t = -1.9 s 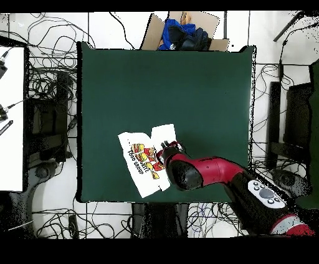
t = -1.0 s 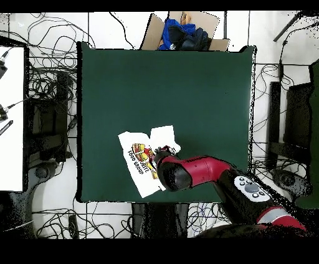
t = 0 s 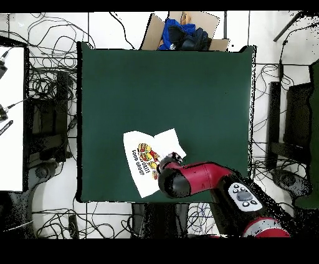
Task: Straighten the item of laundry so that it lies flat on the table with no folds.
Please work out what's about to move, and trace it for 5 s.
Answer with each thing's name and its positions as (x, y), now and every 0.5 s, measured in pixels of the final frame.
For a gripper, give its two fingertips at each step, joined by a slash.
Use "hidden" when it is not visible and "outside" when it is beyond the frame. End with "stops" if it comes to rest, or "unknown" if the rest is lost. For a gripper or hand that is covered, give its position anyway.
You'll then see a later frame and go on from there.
white T-shirt with fast-food print: (154, 159) (154, 159) (154, 159) (154, 159) (154, 159) (155, 160) (157, 161) (157, 161) (159, 161) (164, 158) (169, 155)
gripper: (167, 157)/(167, 157) (173, 152)/(173, 152) (173, 149)/(176, 146) (166, 150)/(172, 145) (169, 156)/(175, 150) (175, 159)/(181, 153) (180, 160)/(182, 158) (181, 159)/(181, 159) (183, 157)/(183, 157) (192, 152)/(192, 152) (197, 148)/(197, 148)

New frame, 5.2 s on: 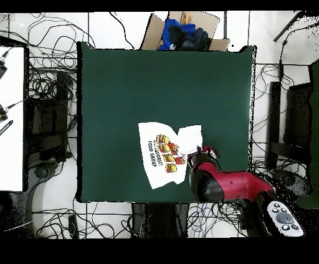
white T-shirt with fast-food print: (171, 153) (176, 151) (181, 151) (190, 155) (197, 163) (199, 168) (200, 173) stops
gripper: (200, 147)/(200, 147) (205, 144)/(205, 144) (209, 146)/(209, 146) (222, 164)/(222, 164) (225, 179)/(225, 179) (225, 190)/(225, 190) (226, 195)/(226, 195) (224, 196)/(231, 193) (221, 191)/(229, 186) (209, 175)/(217, 172) (199, 162)/(207, 159)

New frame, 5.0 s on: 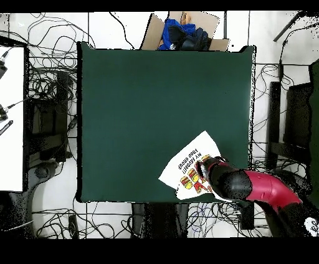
gripper: (198, 162)/(206, 159) (187, 162)/(195, 158) (177, 164)/(185, 159) (172, 166)/(179, 161) (166, 169)/(172, 164) (163, 176)/(169, 170) (164, 180)/(170, 175) stops

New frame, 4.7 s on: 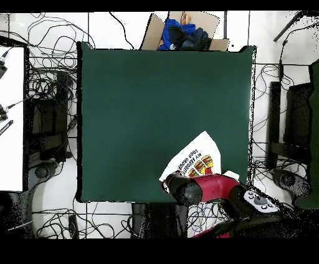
gripper: (164, 181)/(170, 175) (164, 181)/(171, 175) (164, 181)/(171, 175) (164, 181)/(171, 175) (164, 181)/(170, 175) (164, 181)/(170, 176) (169, 177)/(169, 177) (169, 177)/(169, 177) (165, 177)/(165, 177) (156, 173)/(156, 173) (150, 163)/(150, 163)

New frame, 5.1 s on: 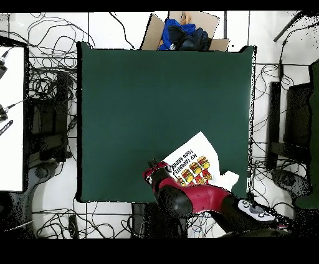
gripper: (150, 162)/(150, 162) (150, 165)/(150, 165) (152, 178)/(152, 178) (151, 185)/(158, 180) (153, 185)/(160, 180) (154, 178)/(161, 173) (152, 177)/(159, 172) (153, 178)/(159, 173) (153, 178)/(159, 173) (158, 176)/(158, 176) (160, 175)/(160, 175)

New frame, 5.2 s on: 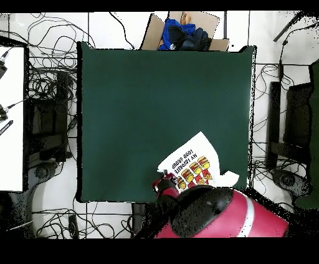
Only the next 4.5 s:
white T-shirt with fast-food print: (197, 174) (198, 172) (196, 171) (191, 170) (185, 167) (179, 164) (179, 163) (179, 163) (179, 163) (175, 162)
gripper: (162, 173)/(162, 173) (166, 161)/(166, 161) (159, 155)/(159, 155) (152, 154)/(152, 154) (146, 150)/(146, 150) (144, 144)/(144, 144) (145, 144)/(145, 144) (146, 143)/(146, 143) (146, 142)/(146, 142) (137, 143)/(137, 143)

